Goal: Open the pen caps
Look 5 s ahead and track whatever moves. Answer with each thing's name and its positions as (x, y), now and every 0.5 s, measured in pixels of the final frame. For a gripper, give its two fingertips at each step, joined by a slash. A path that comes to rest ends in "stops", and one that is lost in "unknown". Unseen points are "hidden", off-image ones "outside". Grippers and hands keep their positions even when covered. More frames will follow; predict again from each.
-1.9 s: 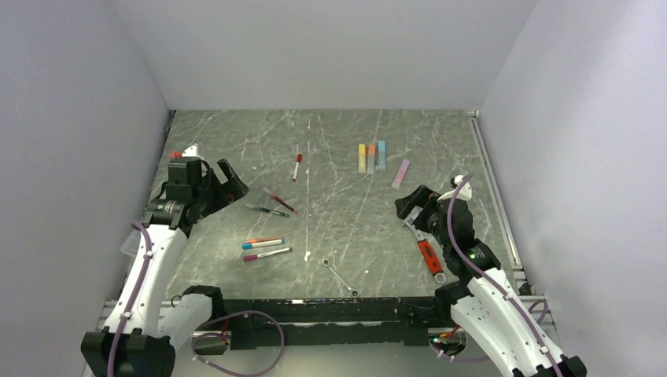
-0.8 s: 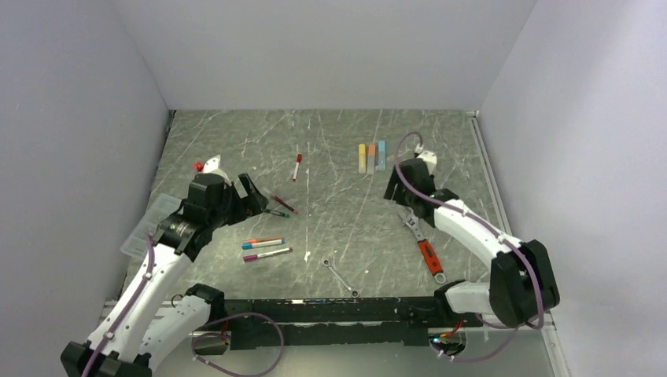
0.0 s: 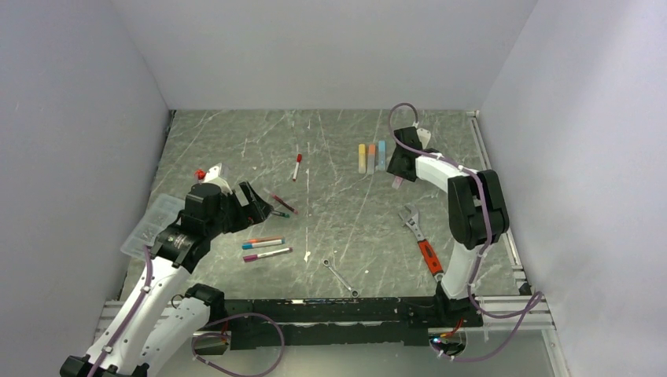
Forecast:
pink highlighter body: (400, 176) (400, 176) (403, 181) (362, 186) (348, 218) (344, 220) (343, 222) (343, 223) (343, 223) (323, 200) (324, 207)
pink highlighter cap: hidden hidden hidden (360, 165) (343, 199) (337, 201) (337, 203) (338, 205) (340, 204) (315, 178) (318, 183)
robot's left gripper: (247, 216)/(271, 207) (247, 216)/(271, 208) (248, 212)/(271, 204) (264, 199)/(282, 190) (305, 196)/(318, 197) (321, 207)/(338, 211) (325, 207)/(340, 210) (335, 204)/(342, 205) (343, 204)/(345, 204) (317, 176)/(318, 176) (322, 183)/(322, 183)
robot's right gripper: (394, 172)/(405, 176) (396, 178)/(406, 182) (400, 182)/(406, 184) (359, 190)/(365, 189) (344, 223)/(350, 221) (337, 227)/(343, 224) (339, 227)/(345, 224) (338, 228)/(344, 226) (330, 228)/(352, 219) (337, 210)/(348, 203) (326, 209)/(329, 205)

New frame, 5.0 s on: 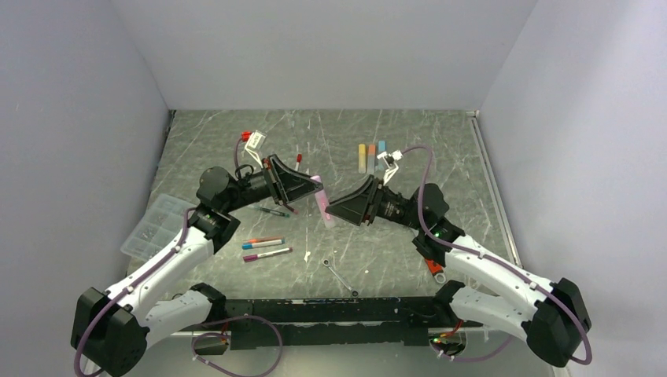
pink highlighter body: (324, 207) (323, 210) (321, 211) (322, 210) (328, 203) (333, 199) (340, 205) (356, 222) (362, 243) hidden (366, 248)
pink highlighter cap: (318, 183) (316, 186) (315, 187) (316, 186) (321, 179) (325, 175) (319, 165) (301, 154) (289, 202) (287, 207) hidden
robot's left gripper: (322, 183)/(322, 183) (320, 185)/(320, 186) (321, 186)/(322, 188) (323, 189)/(324, 190) (325, 180)/(325, 181) (330, 175)/(330, 175) (310, 129)/(311, 129) (307, 150)/(309, 150) (290, 205)/(293, 205) (290, 210)/(294, 210) (236, 193)/(240, 191)
robot's right gripper: (326, 208)/(328, 205) (317, 211)/(317, 210) (316, 211)/(317, 210) (316, 210)/(317, 209) (322, 205)/(323, 204) (330, 199)/(331, 198) (334, 211)/(335, 210) (351, 221)/(355, 221) (360, 248)/(364, 248) (352, 246)/(368, 248) (351, 234)/(371, 235)

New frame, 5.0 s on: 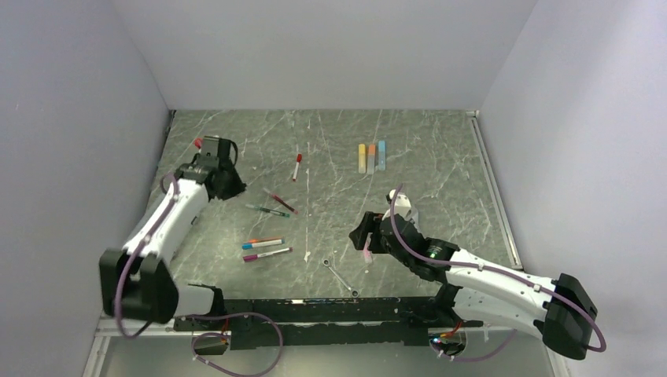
blue highlighter body: (381, 159) (381, 159) (381, 159) (381, 159) (381, 159) (381, 159) (381, 159) (383, 158) (376, 156) (342, 214) (333, 225)
blue highlighter cap: (381, 146) (381, 146) (381, 146) (381, 146) (381, 146) hidden hidden hidden (373, 137) (333, 195) (325, 208)
robot's left gripper: (237, 193)/(241, 191) (219, 204)/(223, 201) (217, 210)/(224, 206) (214, 195)/(232, 185) (249, 237)/(276, 228) (255, 235)/(279, 225) (258, 234)/(282, 225) (259, 233)/(282, 224) (260, 217)/(285, 207) (290, 201)/(308, 194) (316, 205)/(334, 203)
robot's right gripper: (351, 234)/(371, 235) (352, 232)/(374, 232) (354, 233)/(379, 233) (352, 233)/(379, 231) (373, 198)/(392, 202) (379, 159)/(392, 163) (377, 162)/(389, 164) (382, 161)/(388, 163) (374, 161)/(380, 162) (338, 224)/(343, 221) (332, 232)/(339, 229)

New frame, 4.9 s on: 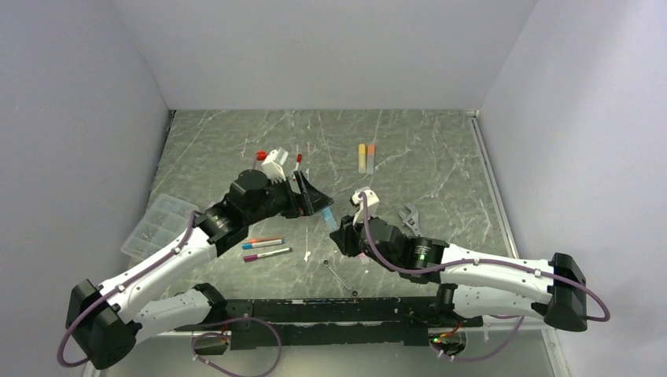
blue highlighter body: (333, 226) (332, 223) (331, 221) (329, 218) (327, 220) (330, 225) (352, 224) (370, 231) (375, 243) stops
blue highlighter cap: (325, 209) (326, 206) (326, 202) (323, 197) (321, 197) (303, 168) (280, 159) (264, 185) (254, 210) hidden hidden
robot's left gripper: (313, 201)/(331, 199) (324, 209)/(330, 208) (333, 207)/(334, 207) (324, 195)/(325, 195) (328, 199)/(328, 200) (321, 195)/(322, 195) (286, 142)/(287, 141) (257, 207)/(260, 206) (254, 216)/(257, 215) (247, 217)/(251, 216) (219, 220)/(222, 219)
robot's right gripper: (332, 233)/(339, 230) (331, 231)/(338, 228) (328, 233)/(340, 228) (327, 212)/(337, 208) (318, 220)/(319, 219) (320, 218)/(321, 217) (339, 218)/(342, 218) (378, 242)/(382, 242) (367, 240)/(383, 240) (356, 239)/(383, 241) (356, 217)/(384, 220)

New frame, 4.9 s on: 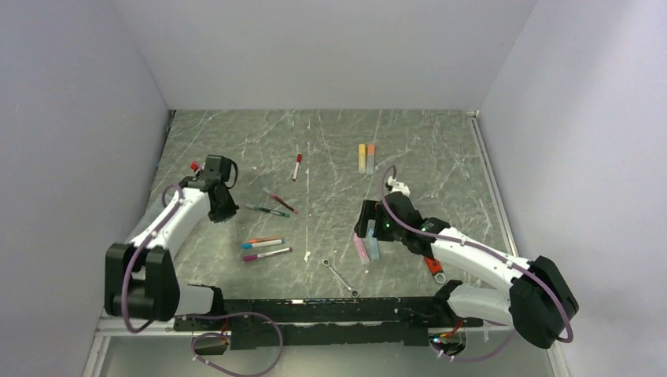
orange highlighter body: (371, 162) (371, 162) (371, 162) (372, 162) (366, 165) (352, 178) (345, 219) (348, 222) (350, 223) (347, 217) (337, 208)
orange highlighter cap: (371, 150) (371, 150) hidden hidden hidden (349, 157) (338, 200) (343, 204) (345, 206) (343, 200) (331, 188)
robot's left gripper: (225, 218)/(228, 217) (218, 224)/(225, 220) (220, 223)/(235, 214) (233, 210)/(250, 199) (238, 210)/(253, 200) (272, 193)/(283, 179) (321, 180)/(337, 179) (335, 202)/(347, 202) (346, 199)/(350, 199) (351, 204)/(353, 204) (333, 183)/(335, 183)
robot's right gripper: (356, 228)/(383, 230) (367, 183)/(393, 190) (373, 157)/(388, 161) (368, 158)/(382, 161) (373, 162)/(377, 162) (347, 170)/(352, 168) (341, 217)/(345, 214) (343, 216)/(349, 214) (346, 219)/(351, 217) (348, 218)/(353, 216) (340, 209)/(354, 203)

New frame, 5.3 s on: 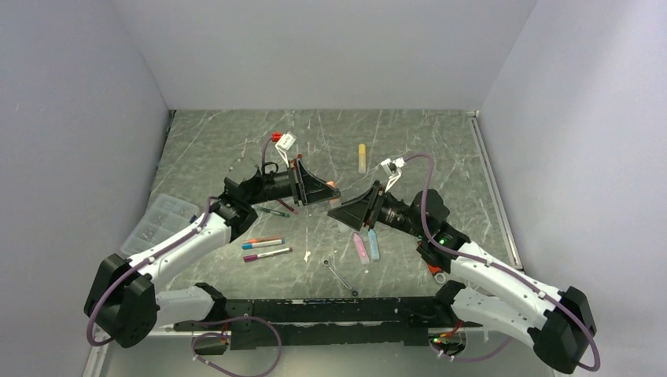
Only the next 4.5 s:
orange highlighter body: (337, 211) (337, 214) (349, 218) (377, 221) hidden (386, 244) (384, 243) stops
orange highlighter cap: (331, 188) (328, 184) (308, 154) (298, 172) hidden hidden hidden hidden hidden (236, 208)
robot's left gripper: (339, 192)/(340, 192) (336, 190)/(336, 191) (319, 148)/(320, 148) (296, 191)/(299, 190) (286, 210)/(289, 210) (286, 213)/(289, 212) (286, 216)/(289, 215) (274, 223)/(277, 222) (248, 228)/(252, 226) (233, 212)/(236, 210)
robot's right gripper: (329, 211)/(334, 207) (327, 210)/(328, 210) (335, 216)/(336, 216) (380, 231)/(384, 231) (391, 238)/(394, 239) (384, 237)/(393, 238) (371, 235)/(396, 242) (360, 234)/(383, 242) (369, 217)/(393, 224) (372, 217)/(395, 223)

